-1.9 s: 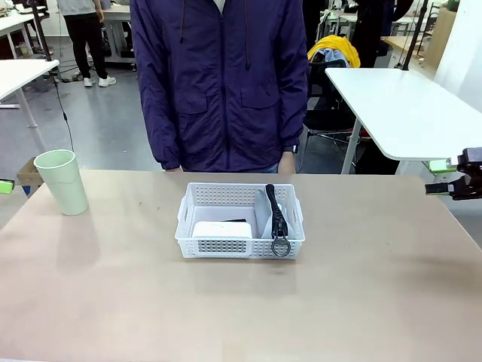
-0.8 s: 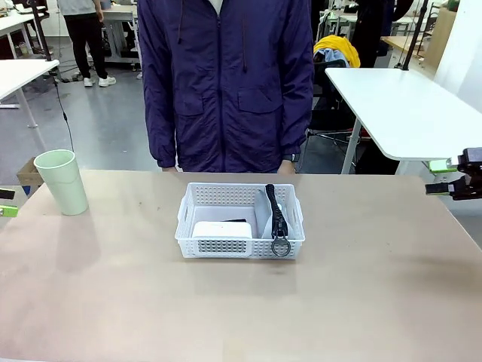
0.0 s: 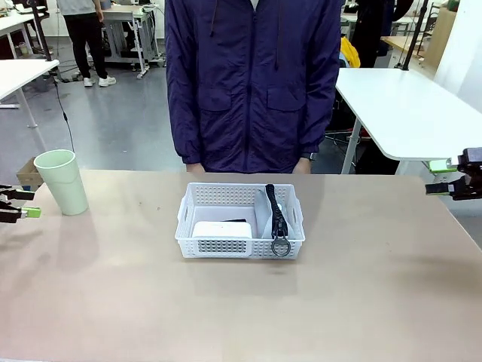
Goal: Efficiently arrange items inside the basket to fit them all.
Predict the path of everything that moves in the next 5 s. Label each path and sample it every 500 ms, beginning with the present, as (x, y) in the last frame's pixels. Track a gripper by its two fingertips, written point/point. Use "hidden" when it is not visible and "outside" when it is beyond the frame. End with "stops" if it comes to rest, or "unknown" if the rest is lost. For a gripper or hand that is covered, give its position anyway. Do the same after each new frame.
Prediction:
light green plastic cup: (62, 182) (62, 182) (62, 182) (63, 181) (65, 180) (66, 180) (65, 180) (51, 172) (23, 168) (14, 177) (81, 154)
robot's left gripper: (39, 215)/(35, 198) (52, 220)/(48, 202) (60, 219)/(56, 202) (69, 212)/(63, 196) (77, 204)/(72, 186) (78, 190)/(74, 173) (78, 187)/(74, 172) (72, 172)/(71, 169) (29, 170)/(35, 162) (15, 181)/(29, 166) (78, 166)/(93, 147)

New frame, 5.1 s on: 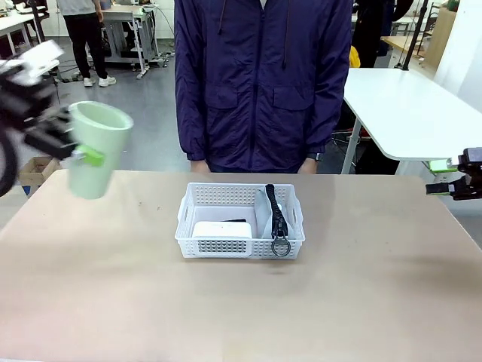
light green plastic cup: (97, 149) (187, 156) (203, 169) (219, 182) (227, 191) (226, 196) (224, 201) (223, 203) (224, 207) stops
robot's left gripper: (107, 159)/(121, 140) (187, 168)/(197, 154) (216, 181)/(221, 165) (225, 192)/(229, 175) (237, 206)/(238, 189) (237, 215)/(237, 197) (232, 217)/(232, 199) (232, 219)/(232, 201) (231, 218)/(232, 199) (230, 197)/(230, 177) (183, 176)/(185, 162)

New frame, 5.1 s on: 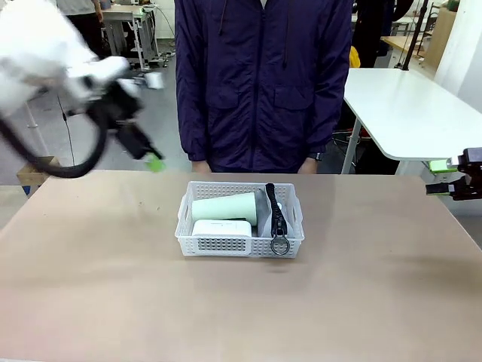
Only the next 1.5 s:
robot's left gripper: (161, 171)/(164, 160) (48, 186)/(68, 188) (44, 190)/(65, 192) (44, 188)/(65, 189)

